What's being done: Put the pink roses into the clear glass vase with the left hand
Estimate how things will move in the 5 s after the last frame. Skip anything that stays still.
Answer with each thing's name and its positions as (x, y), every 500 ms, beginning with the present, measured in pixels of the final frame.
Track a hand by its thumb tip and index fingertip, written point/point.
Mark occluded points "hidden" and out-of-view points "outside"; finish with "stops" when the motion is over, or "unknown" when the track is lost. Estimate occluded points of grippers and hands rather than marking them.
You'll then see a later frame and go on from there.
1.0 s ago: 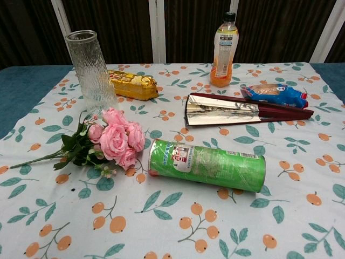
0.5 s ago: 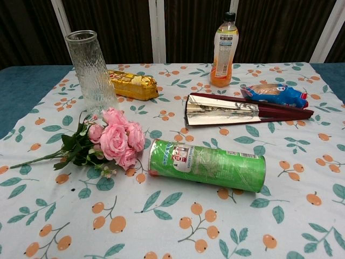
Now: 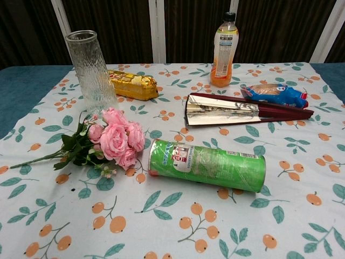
pink rose bouquet: (97, 144) (97, 144) (98, 145) (95, 142) (111, 109) (58, 1) hidden (71, 0) (75, 0) (81, 5) (86, 19)
left five-fingered robot hand: outside (84, 169)/(88, 115) (95, 166)/(99, 120) (96, 152)/(103, 116) (108, 121)/(111, 83) outside outside outside outside outside outside

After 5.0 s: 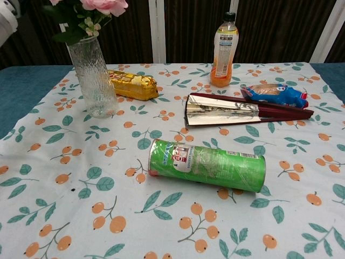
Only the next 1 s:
pink rose bouquet: (86, 19) (55, 23) (58, 23)

